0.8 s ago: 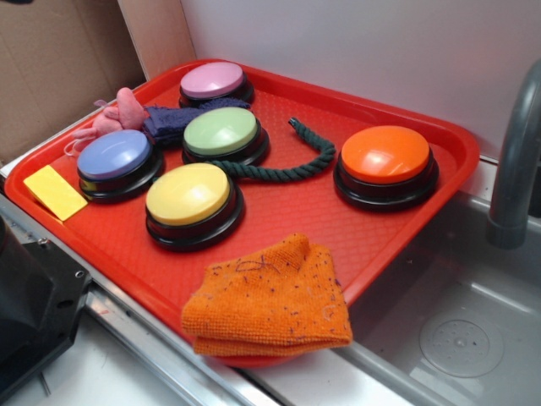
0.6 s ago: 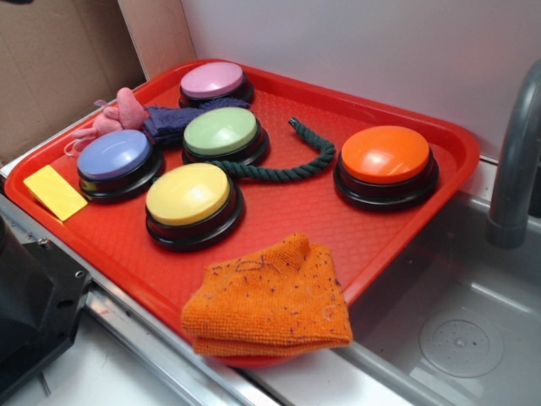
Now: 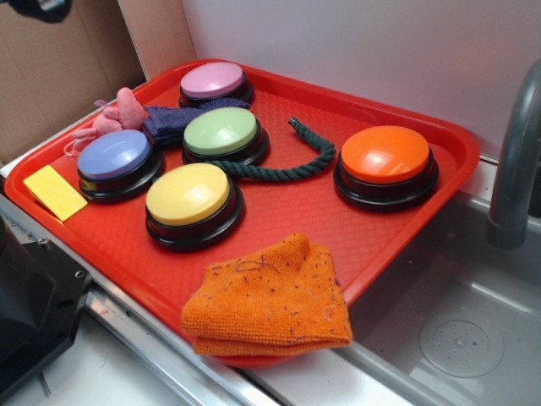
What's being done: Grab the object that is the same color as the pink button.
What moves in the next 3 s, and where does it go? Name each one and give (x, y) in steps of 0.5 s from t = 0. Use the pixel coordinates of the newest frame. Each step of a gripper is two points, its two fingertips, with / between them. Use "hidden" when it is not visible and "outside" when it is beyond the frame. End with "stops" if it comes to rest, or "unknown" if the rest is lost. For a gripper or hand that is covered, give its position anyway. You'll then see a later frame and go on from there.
pink plush toy: (111, 122) (111, 122) (111, 122) (111, 122) (110, 124) (111, 120) (127, 85)
robot's right gripper: (15, 5)/(60, 21) (52, 28)/(99, 42) (69, 58)/(115, 71) (98, 110)/(139, 121) (118, 120)/(152, 129) (118, 125)/(142, 130) (147, 76)/(171, 86)

